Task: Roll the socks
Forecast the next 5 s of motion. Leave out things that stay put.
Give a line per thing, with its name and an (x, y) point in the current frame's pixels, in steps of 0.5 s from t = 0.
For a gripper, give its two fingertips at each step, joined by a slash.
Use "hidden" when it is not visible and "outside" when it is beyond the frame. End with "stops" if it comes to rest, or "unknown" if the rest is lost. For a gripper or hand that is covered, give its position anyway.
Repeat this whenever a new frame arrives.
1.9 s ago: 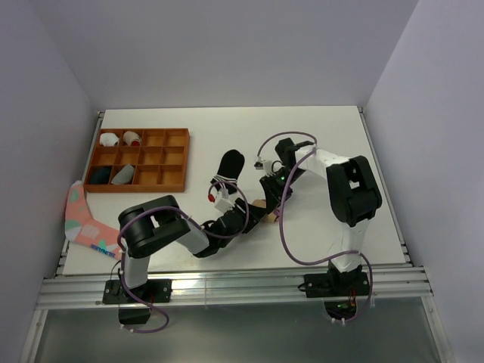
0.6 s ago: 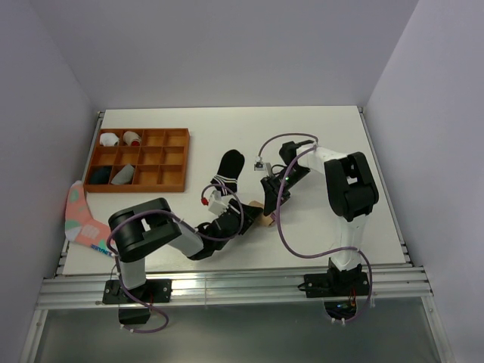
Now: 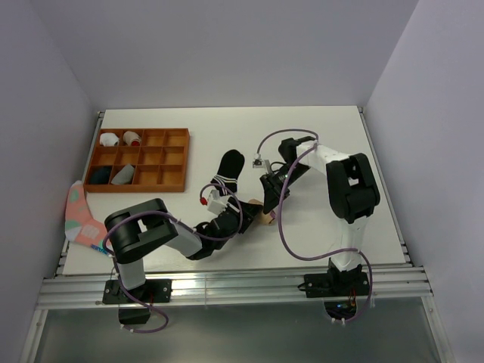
tan rolled sock with purple trim: (262, 213) (261, 213) (261, 214) (254, 207) (225, 190) (175, 164) (149, 150) (151, 151) stops
robot's left gripper: (255, 214)/(261, 205) (255, 211)/(262, 202) (256, 208)/(260, 202) (253, 203)/(258, 197) (225, 187)/(230, 181) (161, 159)/(167, 151) (137, 146)/(144, 139) (145, 148)/(150, 140) (146, 153)/(150, 144) stops
robot's right gripper: (264, 213)/(266, 212) (263, 215)/(264, 213) (262, 215)/(263, 214) (260, 209)/(265, 204) (269, 198)/(276, 191) (285, 188)/(293, 180) (288, 187)/(296, 178) (290, 185)/(298, 176) (290, 187)/(298, 178) stops

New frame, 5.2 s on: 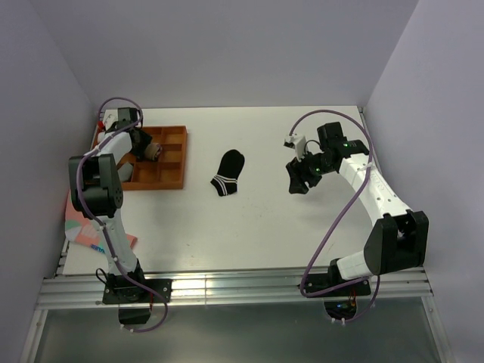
tan rolled sock with purple trim: (152, 151) (152, 151) (152, 151) (153, 156) (154, 161) stops
robot's left gripper: (143, 153)/(148, 145) (144, 153)/(149, 145) (144, 153)/(150, 146) (147, 156)/(153, 148) (148, 160)/(155, 153) (149, 161)/(156, 155) (151, 158)/(157, 151) (147, 155)/(154, 149) (149, 160)/(156, 154) stops
robot's right gripper: (290, 191)/(298, 181) (290, 193)/(298, 183) (291, 197)/(299, 188) (292, 197)/(300, 187) (291, 194)/(298, 184) (282, 189)/(289, 179) (283, 176)/(291, 167) (282, 169)/(291, 160) (278, 170)/(285, 161) (277, 174)/(285, 165) (278, 178)/(286, 170)

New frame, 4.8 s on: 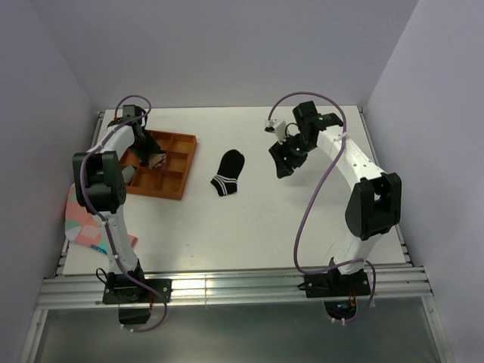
robot's left gripper: (150, 162)/(157, 156) (150, 164)/(156, 158) (150, 164)/(156, 158) (149, 165)/(157, 158) (148, 165)/(157, 156) (144, 164)/(154, 155) (143, 163)/(153, 153) (142, 160)/(153, 150) (141, 158)/(151, 147) (146, 161)/(154, 153) (149, 162)/(151, 159)

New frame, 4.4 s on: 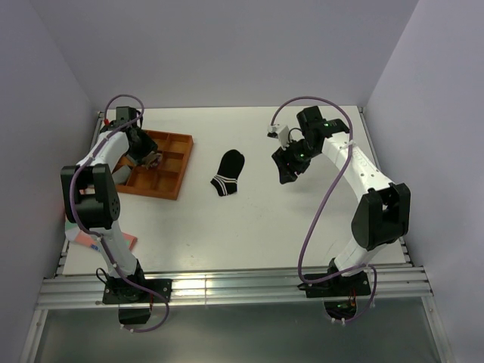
black sock with white stripes: (228, 172) (228, 172) (228, 172) (228, 172) (228, 172) (228, 172) (228, 172) (228, 172) (228, 172) (228, 172) (230, 187)
robot's left gripper: (145, 162)/(154, 153) (148, 161)/(151, 159) (150, 163)/(152, 160) (150, 162)/(158, 154) (150, 142)/(158, 132) (159, 153)/(167, 143) (160, 153)/(169, 143) (162, 152)/(170, 143) (164, 153)/(173, 144) (168, 151)/(177, 143) (172, 159)/(181, 151)
robot's right gripper: (281, 182)/(288, 173) (282, 183)/(289, 173) (282, 183)/(289, 173) (279, 173)/(286, 163) (248, 167)/(254, 161) (222, 183)/(226, 179) (219, 189)/(224, 186) (217, 186)/(222, 182) (213, 188)/(219, 184) (216, 189)/(222, 184) (220, 196)/(222, 193)

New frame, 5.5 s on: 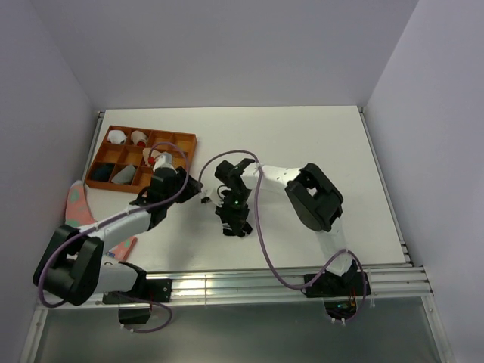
robot's left gripper: (194, 188)/(201, 184) (190, 197)/(196, 195) (210, 207)/(216, 209) (225, 213)/(232, 217) (232, 213)/(238, 216) (233, 215)/(238, 219) (231, 221)/(237, 225) (232, 224)/(237, 228) (233, 224)/(238, 227) (236, 224)/(237, 225) (238, 223)/(238, 223)
robot's right gripper: (236, 233)/(237, 232) (237, 233)/(237, 233) (236, 229)/(236, 228) (238, 228)/(238, 227) (239, 228)/(239, 228) (238, 227)/(238, 227) (238, 226)/(239, 226) (240, 226)/(240, 225) (241, 225)/(241, 225) (242, 223)/(243, 221) (249, 227)/(251, 221)

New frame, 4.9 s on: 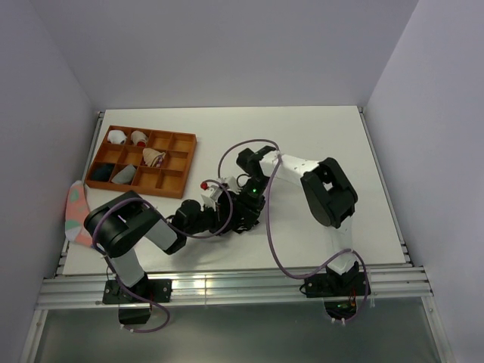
robot's left gripper: (237, 223)/(237, 223) (238, 223)/(238, 223) (238, 222)/(238, 222) (237, 221)/(237, 221) (232, 220)/(237, 221) (229, 215)/(235, 217) (235, 213)/(241, 216) (236, 224)/(240, 226) stops
robot's right gripper: (249, 227)/(251, 222) (249, 228)/(251, 221) (249, 229)/(252, 221) (247, 226)/(250, 221) (245, 226)/(245, 226) (247, 227)/(247, 227) (249, 229)/(249, 229) (246, 223)/(246, 223) (246, 223)/(246, 223) (246, 224)/(246, 224) (248, 209)/(251, 205)

